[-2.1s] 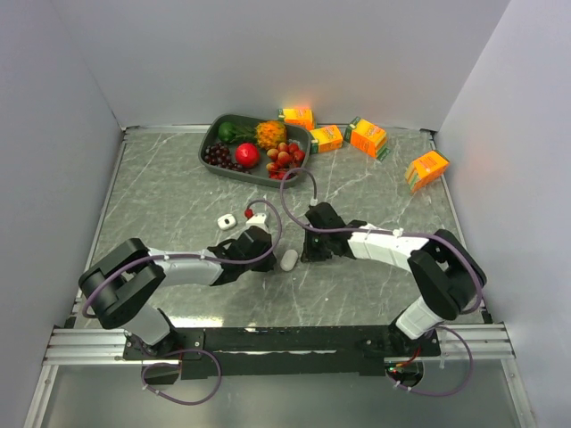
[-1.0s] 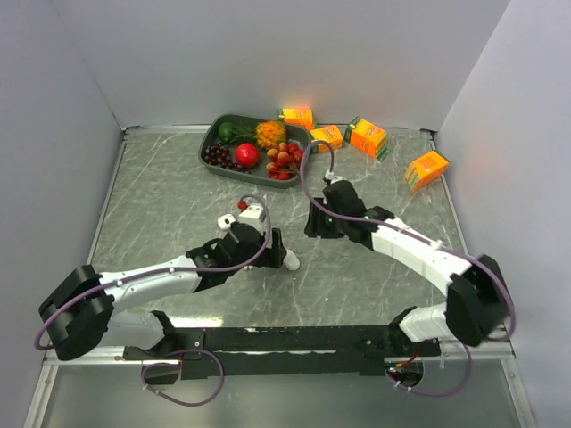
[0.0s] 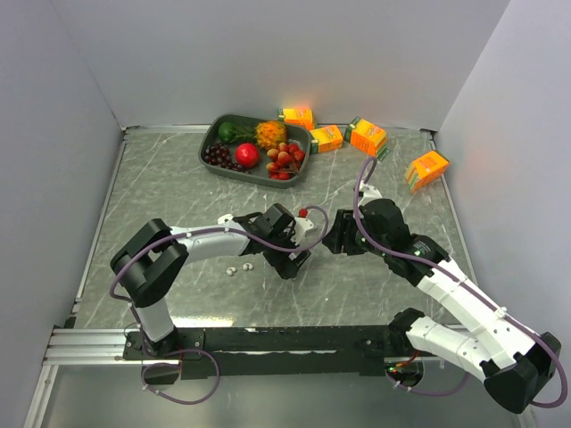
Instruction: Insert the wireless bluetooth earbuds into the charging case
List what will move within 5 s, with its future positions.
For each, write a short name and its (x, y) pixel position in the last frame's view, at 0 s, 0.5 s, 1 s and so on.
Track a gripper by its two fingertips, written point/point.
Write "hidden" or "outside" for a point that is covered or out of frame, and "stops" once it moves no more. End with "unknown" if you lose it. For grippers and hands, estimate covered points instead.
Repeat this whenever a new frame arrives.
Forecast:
robot's left gripper: (279, 255)/(294, 276) (282, 252)/(298, 272) (282, 250)/(299, 272) (283, 252)/(298, 272) (282, 257)/(295, 273) (268, 249)/(283, 266) (277, 256)/(289, 279) (274, 253)/(286, 276) stops
robot's right gripper: (323, 240)/(338, 239) (323, 240)/(338, 239) (327, 243)/(342, 242) (331, 243)/(346, 243) (334, 245)/(349, 245) (313, 240)/(337, 238) (282, 246)/(307, 234) (275, 258)/(300, 245) (273, 262)/(297, 248) (274, 260)/(299, 246) (281, 254)/(306, 242)

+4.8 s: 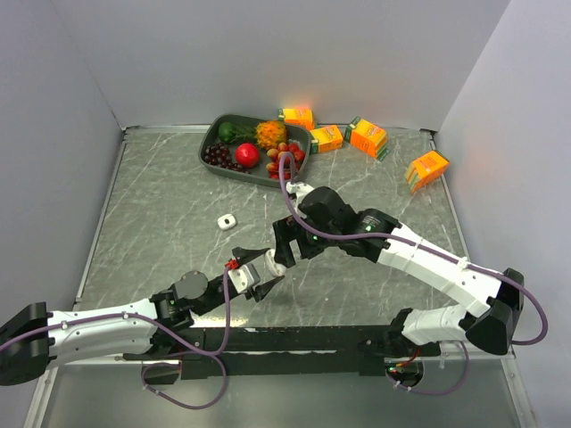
white oval charging case: (275, 263) (275, 262) (275, 262) (274, 260) (275, 260) (275, 260) (275, 260) (277, 260) (282, 255) (290, 249) (296, 243)
robot's left gripper: (271, 251)/(283, 274) (270, 251)/(283, 274) (270, 251)/(283, 274) (270, 249)/(283, 272) (269, 249)/(282, 272) (269, 249)/(282, 272) (269, 249)/(283, 273) (270, 249)/(283, 272) (267, 242)/(286, 273) (262, 239)/(283, 269) (273, 223)/(296, 251)
robot's right gripper: (276, 258)/(301, 245) (281, 251)/(306, 239) (271, 258)/(290, 248) (272, 258)/(287, 250) (276, 256)/(295, 247) (275, 254)/(294, 245) (272, 255)/(285, 249) (280, 253)/(280, 253) (283, 250)/(283, 250) (292, 238)/(292, 238) (302, 233)/(302, 232)

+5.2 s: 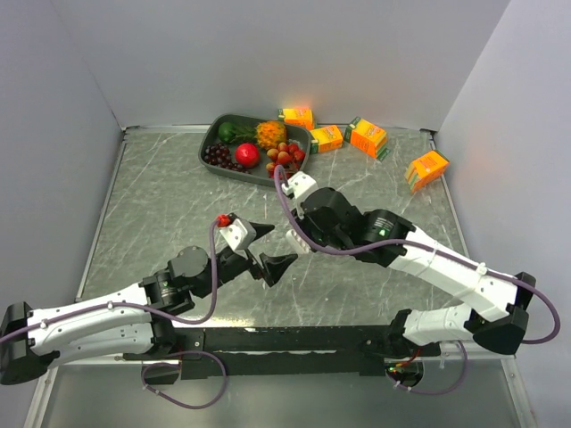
white oval charging case: (298, 241) (301, 243) hidden hidden hidden (294, 252) (287, 259) (283, 263) (281, 256) stops
robot's left gripper: (274, 226)/(296, 253) (272, 220)/(294, 244) (273, 216)/(294, 240) (281, 217)/(301, 242) (278, 221)/(298, 246) (270, 222)/(289, 248) (278, 238)/(288, 273) (284, 248)/(287, 285) (289, 257)/(290, 283) (288, 253)/(291, 277) (285, 246)/(289, 269)
robot's right gripper: (303, 231)/(304, 230) (304, 232)/(305, 231) (302, 232)/(303, 231) (299, 236)/(300, 234) (297, 238)/(297, 237) (294, 240)/(295, 238) (287, 249)/(287, 247) (281, 252)/(281, 251) (281, 244)/(281, 242) stops

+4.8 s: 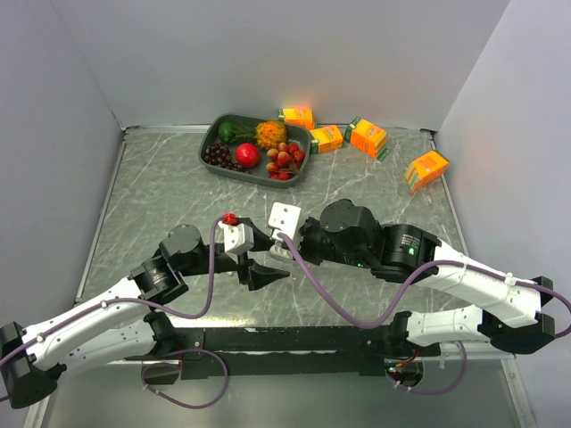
white oval charging case: (282, 252) (281, 252) (278, 251) (272, 248) (264, 245) (253, 243) (248, 244) (236, 240) (223, 235) (213, 234) (204, 234)
robot's left gripper: (285, 247)/(289, 273) (285, 248)/(288, 266) (285, 252)/(287, 262) (282, 251)/(284, 260) (263, 248)/(266, 256) (257, 246)/(261, 253) (256, 249)/(260, 257) (252, 247)/(256, 255) (229, 236)/(235, 243) (205, 233)/(212, 238) (203, 235)/(210, 240)
robot's right gripper: (283, 240)/(284, 238) (283, 241)/(283, 239) (282, 243)/(283, 241) (279, 256)/(283, 235) (282, 231)/(282, 231) (259, 245)/(259, 245) (252, 243)/(252, 243) (251, 246)/(252, 244) (266, 247)/(275, 236) (260, 262)/(269, 257) (245, 257)/(252, 254)

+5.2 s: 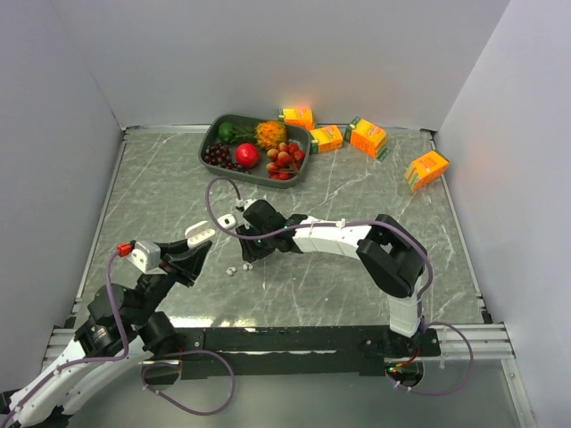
white oval charging case: (200, 234) (200, 234) (200, 234) (200, 234) (200, 234) (200, 234) (210, 227) (208, 228) (204, 231) stops
small white earbud: (248, 267) (248, 267) (248, 267) (248, 267) hidden (270, 276) (275, 283) (276, 284) hidden hidden hidden
robot's left gripper: (203, 235)/(210, 240) (203, 235)/(210, 240) (203, 235)/(210, 240) (203, 235)/(210, 240) (203, 235)/(210, 240) (203, 235)/(211, 240) (214, 229)/(222, 233) (211, 230)/(218, 235) (207, 233)/(214, 238) stops
robot's right gripper: (244, 258)/(253, 253) (245, 263)/(259, 257) (242, 265)/(259, 262) (243, 265)/(256, 263) (244, 266)/(251, 265) (270, 256)/(274, 256) (279, 229)/(290, 226) (270, 281)/(283, 273) (275, 291)/(283, 286) (275, 287)/(280, 284) (272, 283)/(278, 280)

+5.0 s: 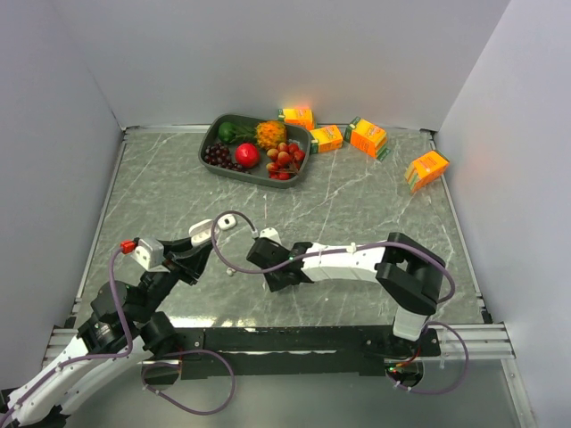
robot's right gripper: (273, 283)/(278, 281) (275, 274)/(275, 274) (290, 249)/(290, 249) (291, 247)/(297, 247) (294, 239)/(301, 237) (291, 248)/(300, 241) (289, 251)/(296, 245) (289, 255)/(295, 249) (288, 254)/(296, 247) (291, 247)/(299, 242) (295, 243)/(304, 238)

